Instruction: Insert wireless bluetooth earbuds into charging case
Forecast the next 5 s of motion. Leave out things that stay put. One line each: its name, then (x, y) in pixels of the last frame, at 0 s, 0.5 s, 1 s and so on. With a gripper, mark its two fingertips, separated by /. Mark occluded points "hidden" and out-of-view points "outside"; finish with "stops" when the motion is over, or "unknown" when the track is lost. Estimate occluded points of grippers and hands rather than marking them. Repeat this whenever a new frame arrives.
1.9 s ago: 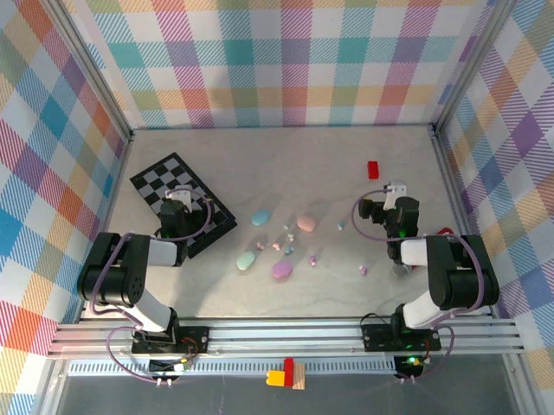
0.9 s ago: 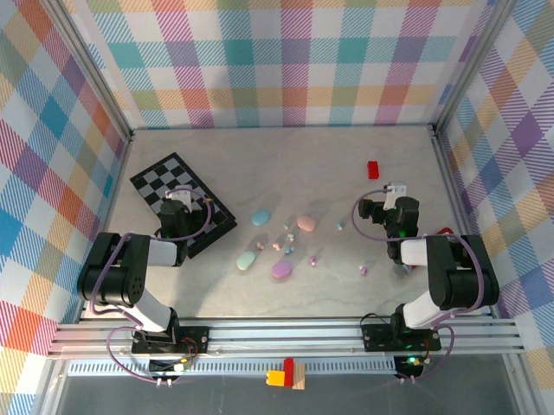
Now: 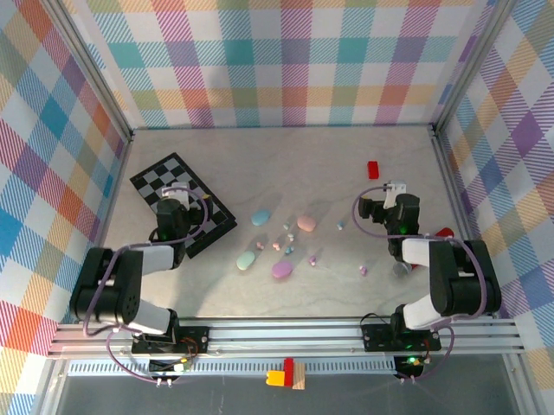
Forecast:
purple charging case: (281, 270) (281, 270) (281, 270) (281, 270) (283, 267) (288, 256) (297, 247) (302, 243) (306, 230) (310, 207) (308, 189)
robot's left gripper: (177, 196)/(207, 196) (199, 188)/(230, 197) (256, 226)/(275, 250) (276, 251)/(288, 276) (279, 259)/(287, 275) (284, 258)/(289, 269) (300, 241)/(304, 253) (303, 242)/(306, 254) (303, 235)/(309, 255) (297, 199)/(310, 231) (301, 185)/(311, 212)
robot's right gripper: (370, 197)/(399, 197) (367, 186)/(397, 184) (358, 197)/(382, 202) (354, 204)/(375, 209) (356, 207)/(377, 212) (354, 205)/(373, 216) (326, 228)/(335, 237) (304, 240)/(310, 245) (304, 239)/(306, 241) (318, 203)/(318, 206) (316, 183)/(315, 187)

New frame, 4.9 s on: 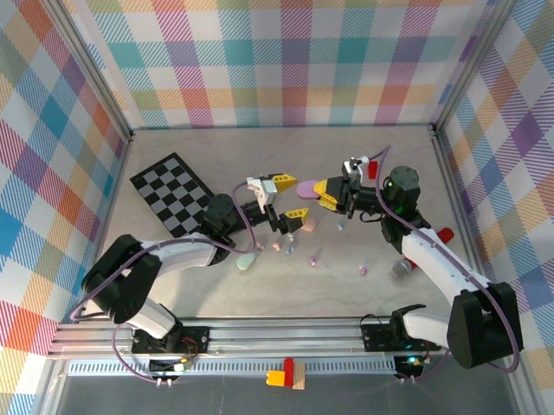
purple charging case: (308, 189) (307, 186) (307, 186) (307, 187) (308, 188) (309, 188) (309, 189) (310, 192) (306, 201) (302, 207) (298, 207)
robot's left gripper: (298, 182)/(309, 210) (306, 180)/(314, 205) (310, 184)/(315, 202) (311, 184)/(316, 200) (312, 185)/(316, 201) (312, 185)/(316, 201) (313, 187)/(316, 200) (314, 189)/(316, 201) (308, 203)/(310, 214) (304, 208)/(306, 219) (302, 207)/(304, 218)
robot's right gripper: (316, 185)/(316, 189) (316, 181)/(315, 185) (316, 181)/(315, 186) (316, 182)/(316, 187) (317, 183)/(316, 188) (317, 183)/(317, 187) (317, 183)/(317, 187) (318, 179)/(316, 193) (312, 189)/(331, 188) (304, 213)/(328, 193) (304, 204)/(330, 188)

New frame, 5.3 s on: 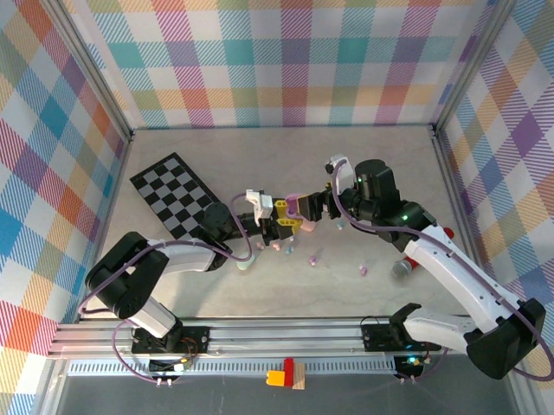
purple charging case: (296, 207) (293, 207) (287, 207) (270, 194) (253, 182) (249, 179) (249, 179) (248, 179) (248, 179) (241, 176) (234, 172)
robot's left gripper: (301, 210)/(303, 221) (296, 211)/(298, 223) (289, 210)/(292, 221) (278, 201)/(282, 211) (253, 184)/(259, 193) (251, 183)/(257, 192) (251, 182)/(257, 191) (251, 182)/(257, 191) (251, 182)/(256, 191) (235, 175)/(242, 183) (232, 173)/(239, 181)
robot's right gripper: (302, 195)/(329, 181) (320, 189)/(347, 179) (342, 216)/(368, 223) (332, 250)/(354, 257) (302, 256)/(320, 256) (310, 258)/(326, 255) (315, 259)/(332, 256) (316, 263)/(334, 259) (328, 264)/(344, 260) (311, 254)/(325, 248) (317, 257)/(325, 252)

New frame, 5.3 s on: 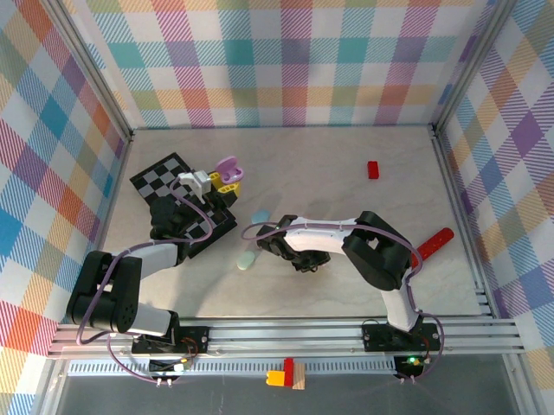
purple charging case: (230, 170) (230, 170) (230, 170) (230, 170) (230, 170) (230, 170) (237, 173) (264, 183) (283, 192) (291, 197) (296, 201)
purple earbud: hidden hidden hidden (324, 262) hidden hidden hidden (323, 235) (309, 219) hidden hidden
robot's left gripper: (232, 173)/(239, 181) (232, 173)/(239, 181) (233, 174)/(240, 182) (233, 174)/(240, 182) (233, 174)/(240, 182) (233, 174)/(240, 182) (238, 176)/(245, 184) (268, 187)/(273, 197) (286, 195)/(290, 206) (296, 203)/(299, 213) (299, 203)/(302, 214)
robot's right gripper: (318, 258)/(325, 254) (321, 260)/(327, 257) (319, 258)/(326, 255) (317, 256)/(324, 252) (322, 259)/(328, 255) (322, 258)/(326, 256) (325, 248)/(330, 247) (322, 230)/(326, 231) (309, 211)/(312, 213) (298, 199)/(301, 200) (293, 198)/(295, 199)

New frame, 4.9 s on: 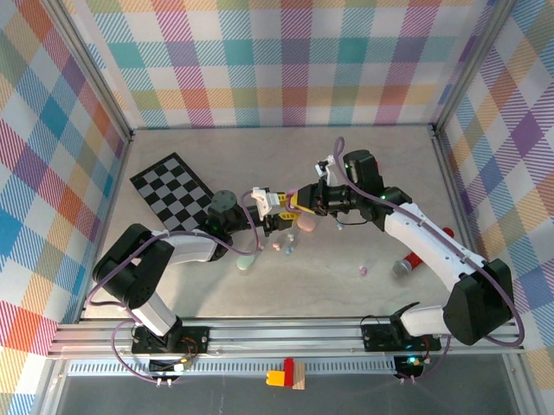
purple charging case: (296, 201) (297, 201) (297, 200) (296, 196) (291, 191) (290, 190) (289, 190) stops
purple earbud: hidden hidden hidden (293, 200) (287, 195) (287, 194) stops
purple earbud: (363, 271) (363, 271) (363, 271) (363, 271) (363, 271) (363, 271) (363, 271) (353, 261) (343, 251) stops
robot's left gripper: (298, 203)/(301, 214) (299, 204)/(302, 215) (300, 202)/(303, 213) (298, 198)/(301, 208) (293, 193)/(296, 204) (292, 192)/(295, 203) (291, 192)/(295, 203) stops
robot's right gripper: (293, 198)/(296, 200) (290, 199)/(295, 201) (296, 197)/(303, 200) (329, 211)/(343, 214) (362, 257)/(375, 268) (356, 261)/(370, 272) (353, 262)/(366, 272) (347, 260)/(360, 269) (330, 242)/(342, 250) (338, 234)/(354, 241) (336, 243)/(353, 250)

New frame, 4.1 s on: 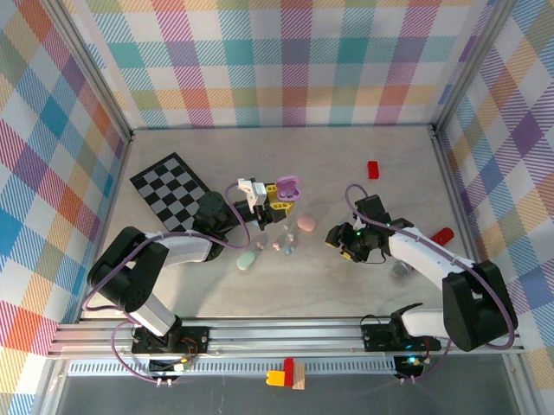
purple earbud: (341, 249) (342, 251) (342, 254) (343, 256) (345, 259) (344, 259) (342, 259) (340, 259) (339, 257) (335, 246) (318, 221)
robot's right gripper: (330, 241)/(343, 249) (339, 238)/(356, 244) (334, 246)/(351, 253) (336, 248)/(351, 255) (338, 247)/(352, 253) (338, 251)/(352, 257) (338, 251)/(348, 256) (338, 252)/(345, 255) (340, 252)/(343, 254) (339, 244)/(343, 246) (317, 209)/(322, 209)

